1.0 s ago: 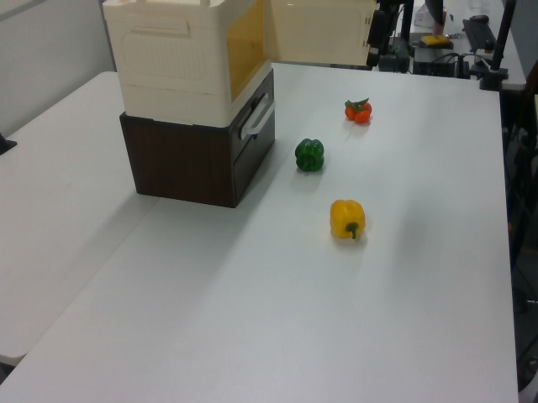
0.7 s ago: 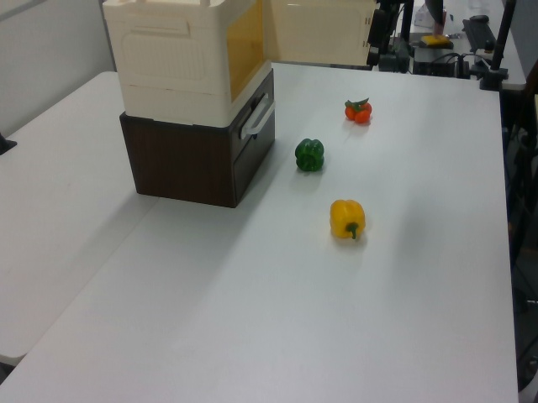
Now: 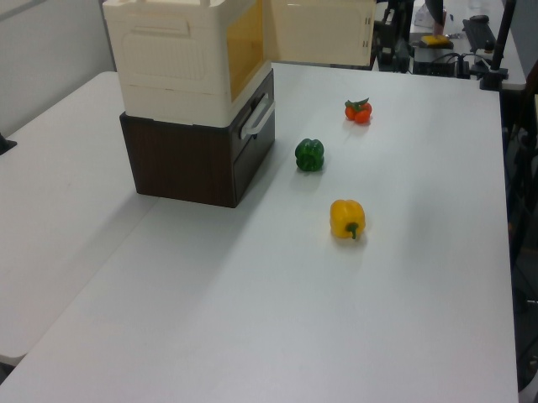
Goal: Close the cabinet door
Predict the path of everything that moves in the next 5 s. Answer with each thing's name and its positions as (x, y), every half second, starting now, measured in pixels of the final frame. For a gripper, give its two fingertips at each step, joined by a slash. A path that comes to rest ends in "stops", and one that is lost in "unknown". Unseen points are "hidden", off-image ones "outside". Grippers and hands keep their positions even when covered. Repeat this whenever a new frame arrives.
cream cabinet door with orange handle: (320, 29) (320, 29) (320, 29) (320, 29) (319, 32) (310, 38) (293, 44) (273, 48) (258, 49) (250, 50) (250, 50)
black robot gripper: (386, 65)/(387, 60) (410, 55)/(411, 51) (388, 38)/(391, 35) (363, 39)/(365, 35) (350, 35)/(352, 32) (329, 38)/(332, 35) (303, 44)/(305, 41) (281, 50)/(281, 46) (260, 49)/(258, 44) (249, 48)/(246, 43) (248, 49)/(245, 44)

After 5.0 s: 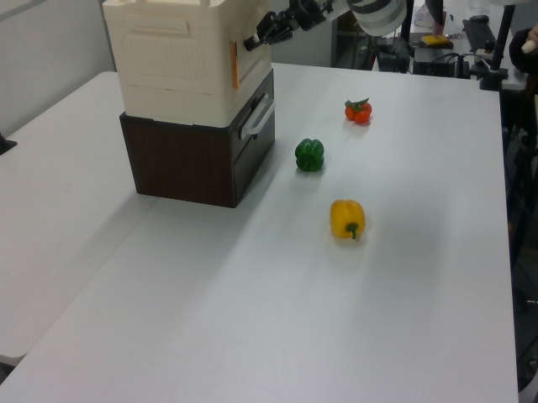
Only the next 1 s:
black robot gripper: (247, 49)/(245, 44) (279, 76)/(276, 72) (356, 77)/(353, 74)

